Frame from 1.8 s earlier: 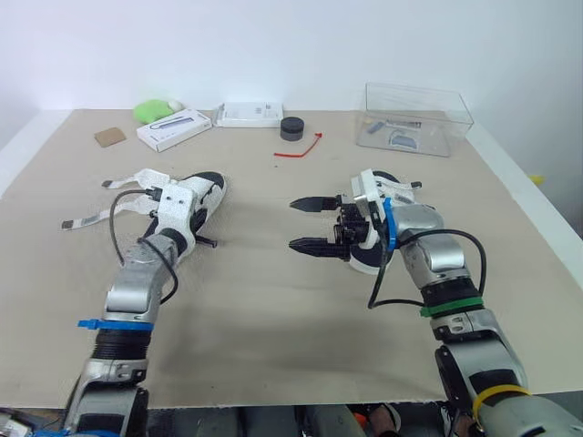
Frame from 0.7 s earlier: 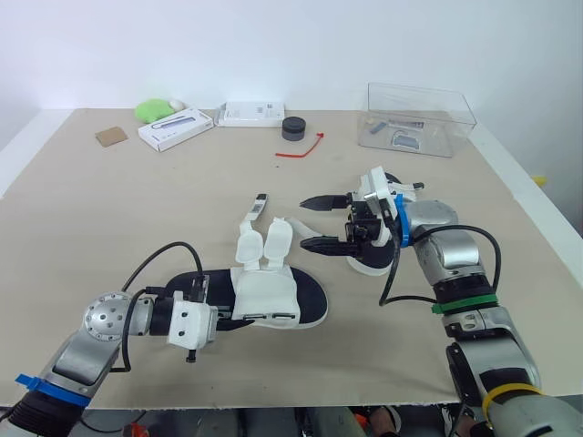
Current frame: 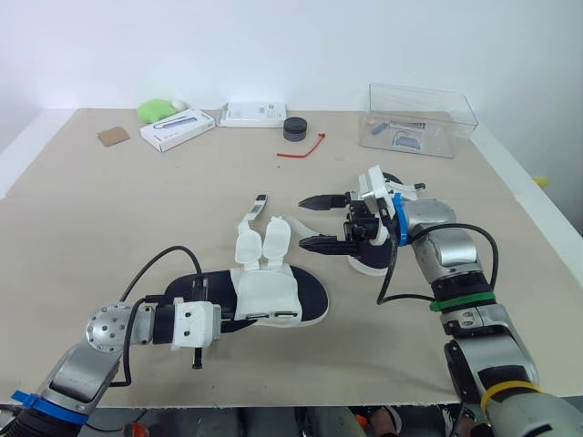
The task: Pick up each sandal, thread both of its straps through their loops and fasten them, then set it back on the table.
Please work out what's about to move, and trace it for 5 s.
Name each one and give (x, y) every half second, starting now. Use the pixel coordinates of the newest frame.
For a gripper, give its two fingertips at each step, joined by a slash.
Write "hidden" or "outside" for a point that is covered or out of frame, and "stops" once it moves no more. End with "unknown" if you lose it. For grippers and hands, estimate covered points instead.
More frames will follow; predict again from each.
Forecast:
left gripper: (258, 320)/(251, 298) (240, 360)/(228, 305) (219, 301)/(204, 260) (224, 232)/(200, 220) (245, 227)/(226, 231) (255, 223)/(239, 237) (271, 213)/(251, 227) (267, 198)/(251, 212) (266, 193)/(255, 207) (268, 200)/(263, 206) (273, 228)/(269, 232)
right gripper: (298, 243)/(298, 204) (316, 251)/(316, 214) (322, 290)/(320, 261) (298, 296)/(302, 293) (295, 295)/(298, 295) (294, 296)/(298, 298) (294, 295)/(298, 298) (295, 295)/(299, 298) (296, 297)/(300, 299) (297, 299)/(300, 302) (299, 301)/(302, 304)

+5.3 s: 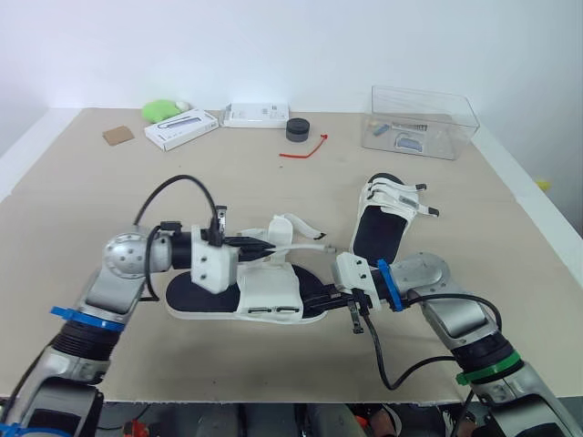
left gripper: (276, 247)/(273, 252) (263, 265)/(269, 246) (240, 273)/(244, 230) (252, 299)/(243, 265) (279, 321)/(263, 292) (288, 309)/(278, 297) (276, 269)/(272, 270) (257, 235)/(253, 238) (254, 235)/(249, 237) (249, 238)/(245, 239) (248, 242)/(244, 243)

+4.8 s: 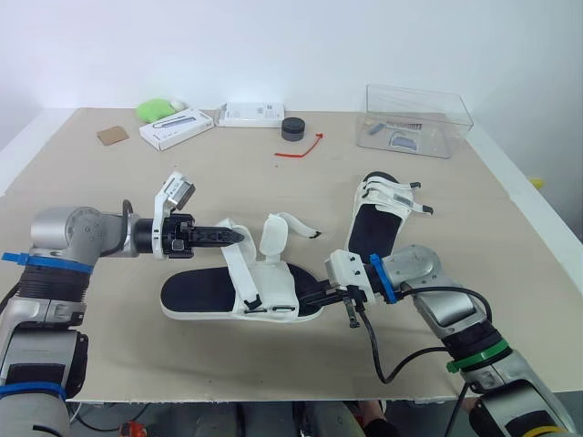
left gripper: (245, 238)/(241, 239) (252, 248)/(248, 249) (256, 246)/(252, 248) (260, 247)/(255, 249) (262, 256)/(257, 257) (263, 249)/(259, 250) (263, 246)/(258, 248) (262, 243)/(257, 245) (262, 248)/(257, 249) (261, 251)/(256, 253) (262, 258)/(257, 259)

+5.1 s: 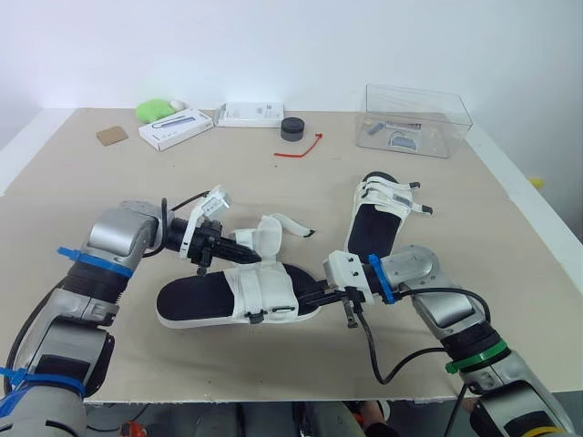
black and white strap sandal: (242, 290) (242, 291) (242, 292) (240, 293) (241, 290) (243, 287) (246, 284) (249, 277) (252, 268) stops
left gripper: (262, 259)/(258, 260) (265, 274)/(261, 275) (268, 288)/(261, 285) (268, 301)/(251, 280) (269, 312)/(250, 288) (270, 322)/(252, 299) (271, 331)/(254, 310) (273, 323)/(256, 304) (275, 311)/(259, 293) (271, 318)/(260, 304) (267, 329)/(260, 322)
right gripper: (294, 299)/(298, 302) (294, 299)/(298, 302) (294, 298)/(297, 302) (292, 298)/(296, 301) (291, 298)/(295, 302) (291, 298)/(295, 302) (291, 299)/(294, 302) (291, 285)/(295, 289) (292, 269)/(296, 273) stops

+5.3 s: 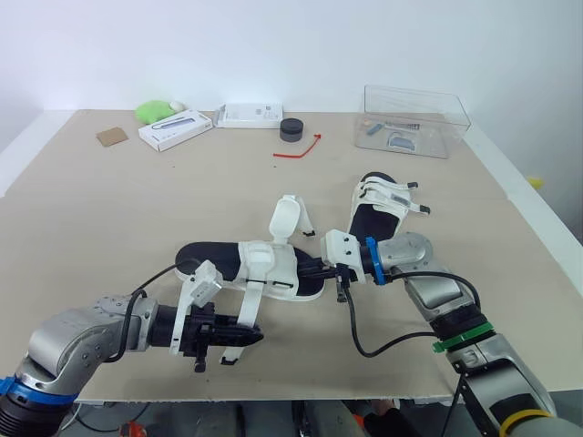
left gripper: (264, 336)/(260, 332) (260, 337)/(265, 324) (257, 339)/(271, 316) (256, 302)/(266, 287) (258, 240)/(253, 242) (257, 241)/(252, 244) (259, 237)/(254, 240) (261, 227)/(257, 229) (265, 241)/(261, 242) (265, 188)/(253, 194) (284, 201)/(272, 205)

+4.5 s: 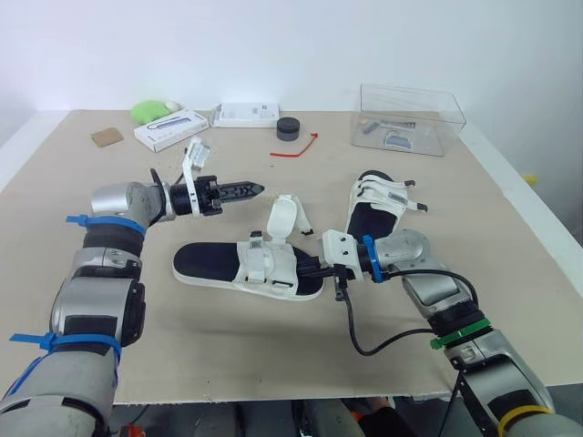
left gripper: (265, 188)/(253, 194) (284, 201)/(272, 205) (302, 214)/(291, 216) (313, 193)/(304, 196) (321, 191)/(311, 196) (322, 202)/(309, 207) (320, 205)/(310, 208) (310, 208)/(306, 208) (295, 210)/(297, 206) (288, 214)/(292, 209) (279, 237)/(291, 220)

